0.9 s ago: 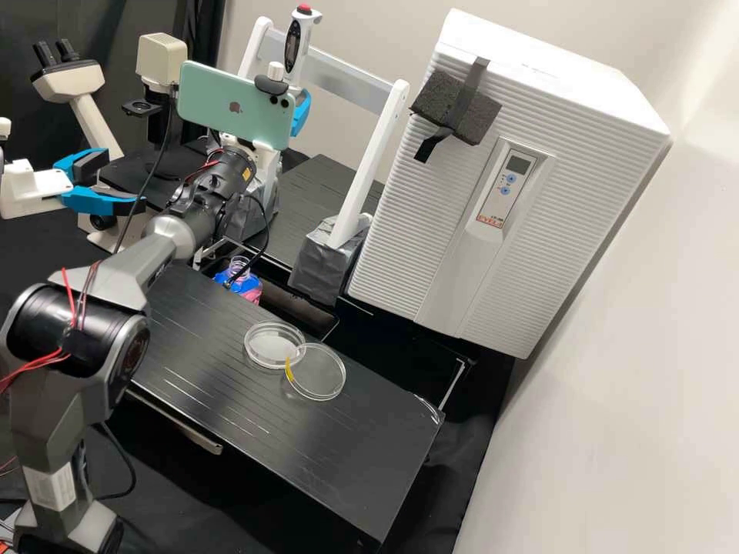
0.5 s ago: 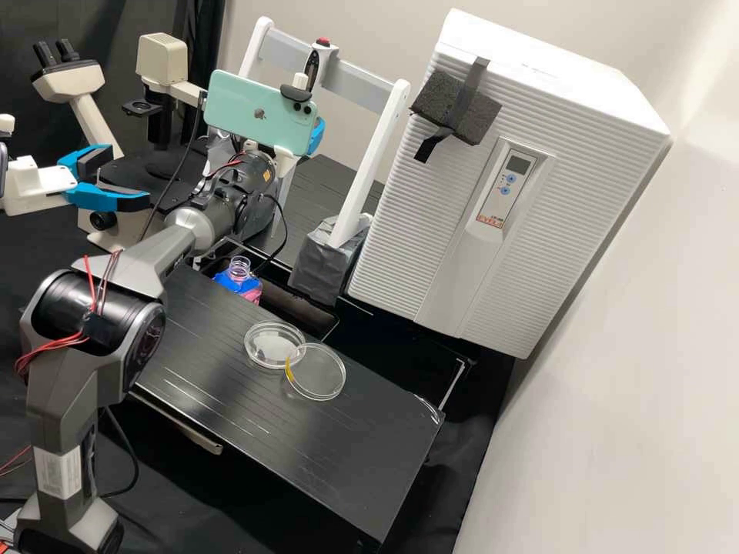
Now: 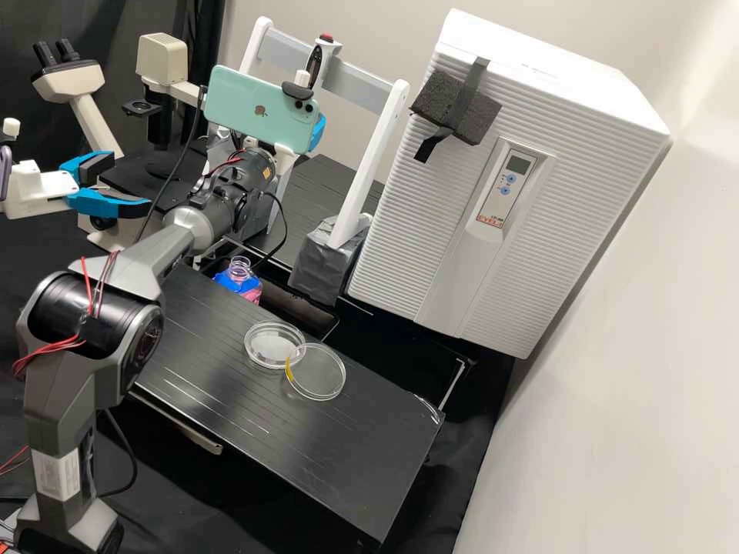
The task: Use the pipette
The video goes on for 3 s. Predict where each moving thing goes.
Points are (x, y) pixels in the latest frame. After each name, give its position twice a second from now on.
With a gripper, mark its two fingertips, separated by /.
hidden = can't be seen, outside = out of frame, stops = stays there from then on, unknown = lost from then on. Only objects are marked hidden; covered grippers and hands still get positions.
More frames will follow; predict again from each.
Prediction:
robot's right gripper: (323, 117)/(292, 103) (323, 112)/(292, 97) (317, 120)/(286, 106) (316, 123)/(286, 109) (338, 139)/(257, 99) (338, 140)/(258, 99) (332, 145)/(251, 106)

